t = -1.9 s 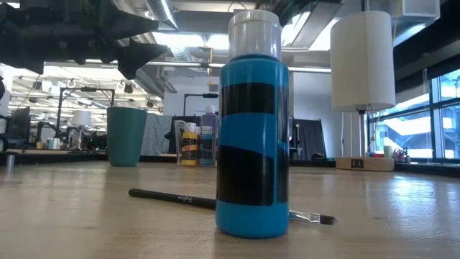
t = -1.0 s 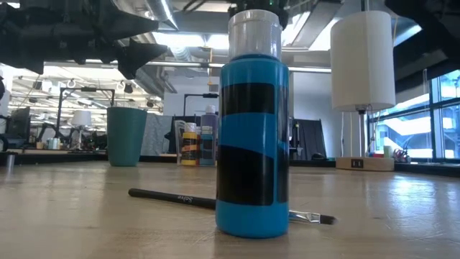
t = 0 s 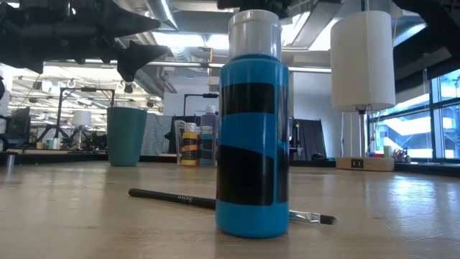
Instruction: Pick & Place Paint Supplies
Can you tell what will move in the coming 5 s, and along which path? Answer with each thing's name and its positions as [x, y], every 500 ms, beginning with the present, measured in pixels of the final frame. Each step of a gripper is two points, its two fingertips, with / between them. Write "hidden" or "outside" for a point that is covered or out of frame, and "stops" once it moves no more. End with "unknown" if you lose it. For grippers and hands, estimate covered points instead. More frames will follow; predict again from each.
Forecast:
dark green paint bottle: hidden [229, 58] [220, 52] [210, 46] [204, 43] [203, 46] [210, 11] hidden hidden hidden hidden
robot's left gripper: [168, 48]/[161, 26] [183, 45]/[182, 33] [198, 36]/[197, 29] [215, 43]/[212, 33] [216, 48]/[214, 40] [215, 50]/[215, 47] outside outside outside outside outside
robot's right gripper: [250, 59]/[247, 62] [248, 46]/[244, 50] [237, 40]/[234, 45] [227, 35]/[225, 40] [221, 33]/[219, 38] [231, 31]/[230, 37] outside outside outside outside outside

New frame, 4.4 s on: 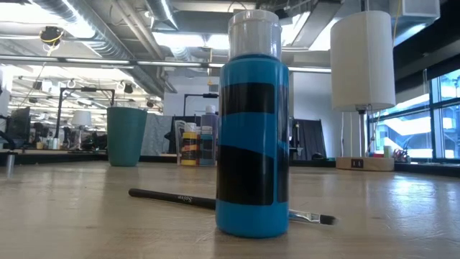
dark green paint bottle: hidden hidden hidden hidden hidden hidden [208, 3] [199, 38] [201, 81] [206, 96] [209, 104]
robot's left gripper: outside outside outside outside outside outside outside [201, 34]/[204, 30] [203, 78]/[208, 75] [203, 98]/[209, 96] [209, 98]/[215, 97]

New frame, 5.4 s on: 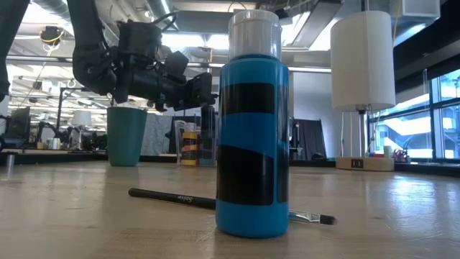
dark green paint bottle: [207, 111] [208, 122] [210, 127] [212, 132] [213, 137] [215, 142] stops
robot's left gripper: [208, 103]/[214, 101] [208, 113]/[214, 112] [211, 116]/[218, 115] [213, 119]/[220, 118] [214, 122]/[221, 122] [215, 124]/[223, 124] [216, 128]/[224, 127] [213, 123]/[221, 122] [215, 96]/[222, 94] [192, 29]/[191, 19] outside

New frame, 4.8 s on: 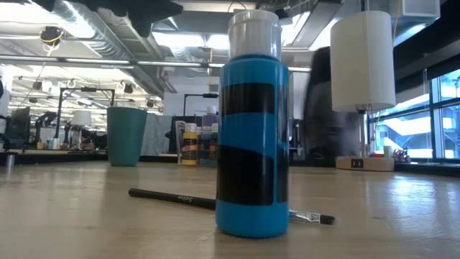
robot's left gripper: [180, 7]/outside outside outside outside outside outside outside outside outside outside outside

